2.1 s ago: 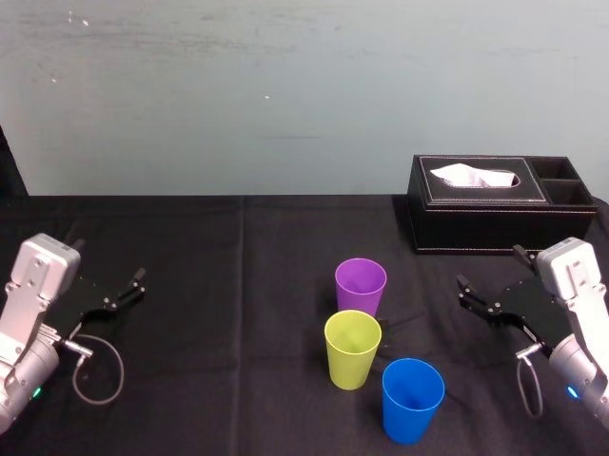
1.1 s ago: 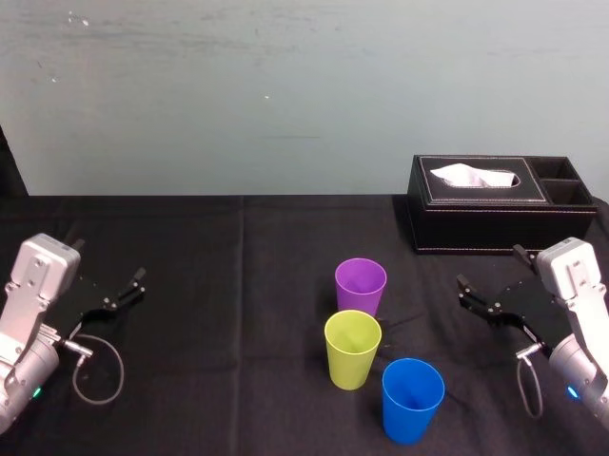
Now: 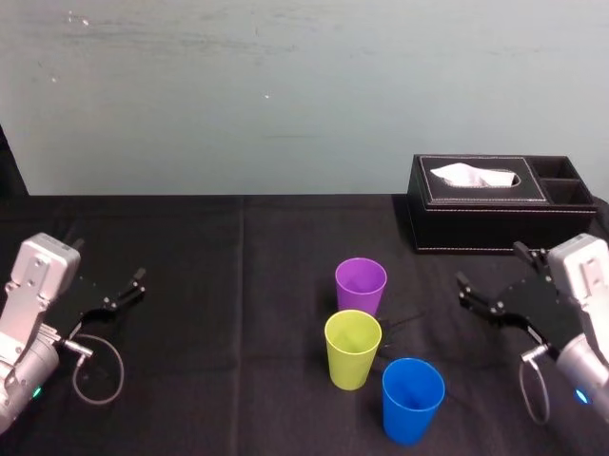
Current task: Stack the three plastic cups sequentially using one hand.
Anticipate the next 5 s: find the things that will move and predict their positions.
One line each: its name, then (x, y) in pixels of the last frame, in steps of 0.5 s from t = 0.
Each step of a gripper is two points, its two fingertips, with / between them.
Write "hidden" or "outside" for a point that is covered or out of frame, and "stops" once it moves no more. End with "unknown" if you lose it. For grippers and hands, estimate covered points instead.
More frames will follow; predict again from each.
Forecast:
blue plastic cup: (412, 400) (412, 400) (412, 400) (412, 400) (412, 400) (412, 400) (412, 400) (412, 400) (412, 400) (412, 394) (414, 362)
robot's right gripper: (461, 274)/(514, 246) (477, 350)/(525, 319) (455, 434)/(497, 394) (420, 447)/(462, 404) (399, 440)/(442, 398) (387, 428)/(431, 389) (383, 417)/(428, 381) (379, 416)/(424, 381) (381, 414)/(422, 382) (384, 410)/(417, 385) (387, 376)/(420, 351)

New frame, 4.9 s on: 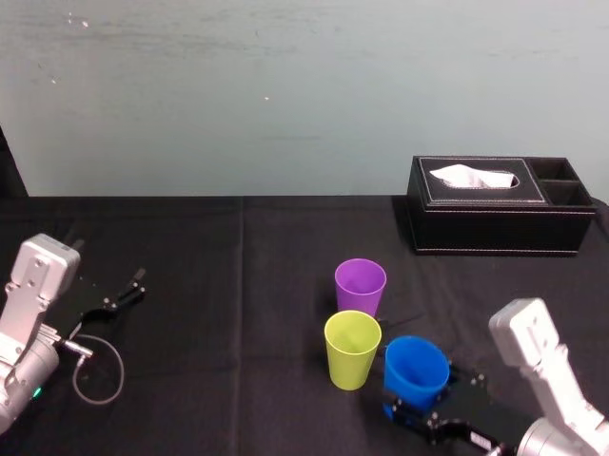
blue plastic cup: (414, 379) (414, 294) (398, 244) (383, 236) (377, 240) (373, 245) (369, 249) (365, 256) (364, 257) (361, 275) (360, 286)
robot's right gripper: (386, 390)/(418, 365) (388, 305)/(421, 282) (370, 250)/(402, 229) (357, 245)/(388, 225) (351, 250)/(382, 230) (346, 257)/(377, 237) (346, 258)/(376, 239) (343, 265)/(373, 246) (342, 268)/(372, 248) (337, 272)/(379, 245) (337, 272)/(380, 244)

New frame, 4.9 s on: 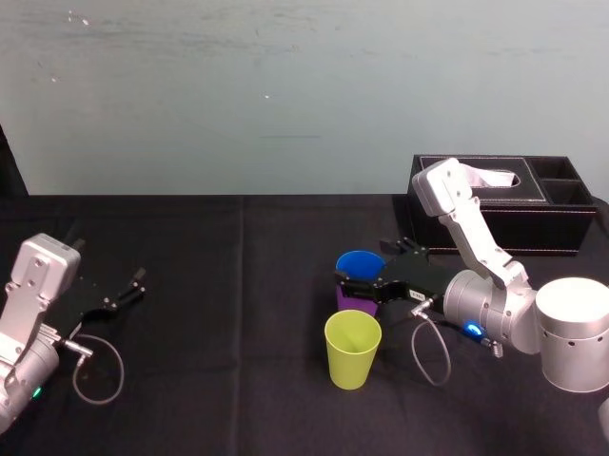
robot's right gripper: (337, 272)/(380, 245) (346, 256)/(390, 228) (372, 283)/(416, 250) (405, 370)/(447, 331) (388, 408)/(429, 367) (363, 408)/(406, 369) (347, 395)/(391, 360) (339, 380)/(383, 347) (332, 373)/(377, 341) (327, 366)/(372, 335) (327, 364)/(373, 334)

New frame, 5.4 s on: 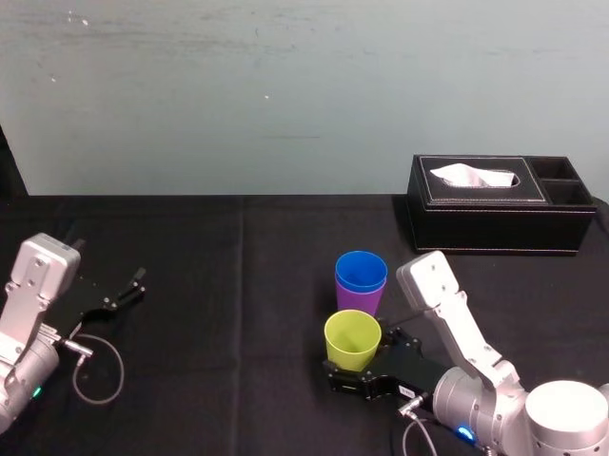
lime green plastic cup: (352, 349) (351, 347) (350, 346) (350, 345) (351, 344) (351, 332) (350, 313) (351, 288) (361, 239) (364, 231) (366, 235)
robot's right gripper: (326, 364)/(372, 334) (324, 362)/(370, 333) (321, 361)/(367, 333) (321, 356)/(367, 329) (321, 356)/(367, 329) (327, 352)/(360, 332) (323, 347)/(356, 326) (319, 299)/(353, 275) (332, 245)/(366, 223) (339, 238)/(372, 218) (339, 244)/(373, 224)

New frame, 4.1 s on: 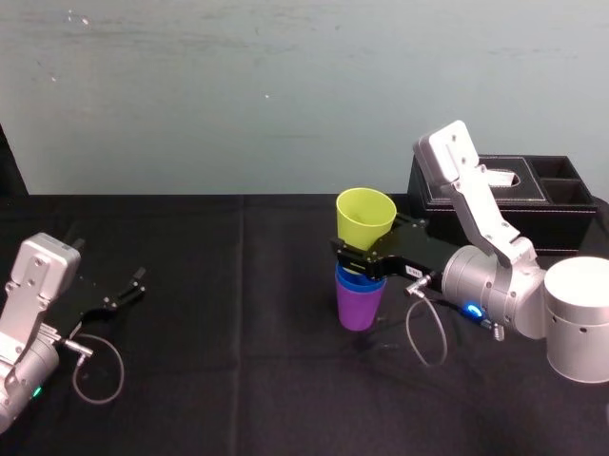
lime green plastic cup: (364, 229) (365, 232) (366, 235) (365, 240) (365, 246) (364, 257) (361, 270) (361, 279) stops
robot's right gripper: (335, 240)/(369, 220) (339, 239)/(372, 219) (340, 245)/(373, 225) (340, 251)/(373, 233) (340, 258)/(373, 240) (339, 261)/(372, 243) (333, 265)/(379, 240) (332, 254)/(379, 228) (385, 215)/(441, 201) (448, 258)/(507, 257) (447, 279)/(506, 278)

